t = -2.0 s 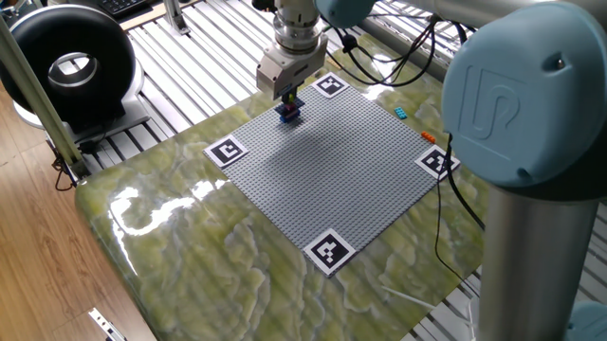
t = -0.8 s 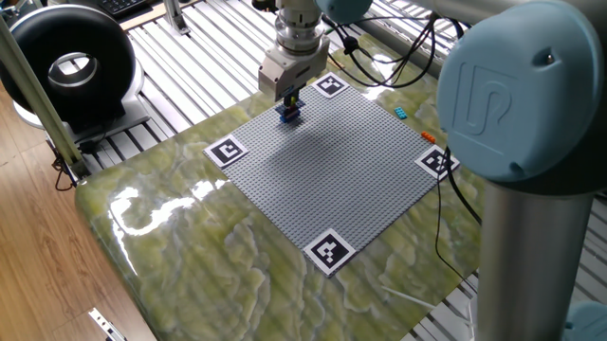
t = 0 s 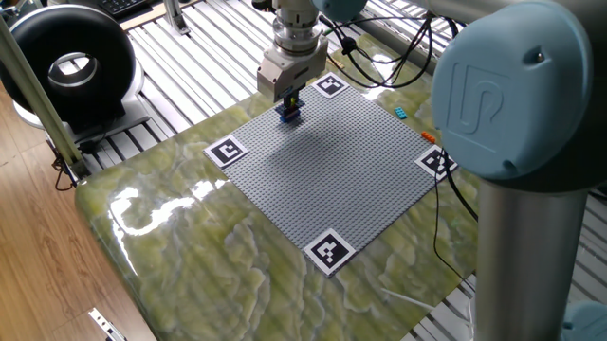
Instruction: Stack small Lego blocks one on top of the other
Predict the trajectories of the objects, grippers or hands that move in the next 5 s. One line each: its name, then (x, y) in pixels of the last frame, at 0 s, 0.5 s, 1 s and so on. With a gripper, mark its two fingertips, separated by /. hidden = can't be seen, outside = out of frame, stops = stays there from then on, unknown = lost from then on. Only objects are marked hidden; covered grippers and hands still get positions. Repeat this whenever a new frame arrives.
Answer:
gripper: (288, 107)/(292, 105) (290, 107)/(294, 105) (283, 109)/(289, 105) (279, 112)/(298, 97) (276, 106)/(290, 97) (271, 107)/(285, 98) stops

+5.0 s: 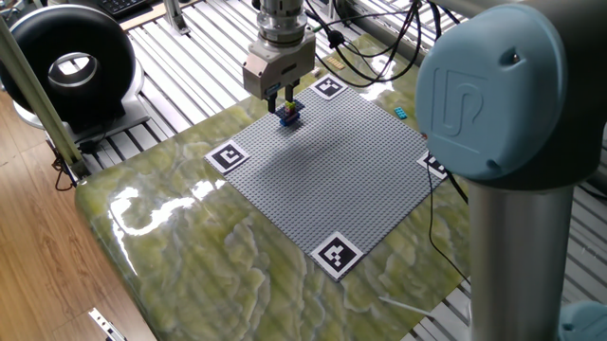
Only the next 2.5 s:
gripper: (271, 111)/(286, 103) (273, 113)/(288, 104) (274, 113)/(289, 104) (274, 111)/(289, 102) (281, 100)/(288, 96) (292, 79)/(297, 76)

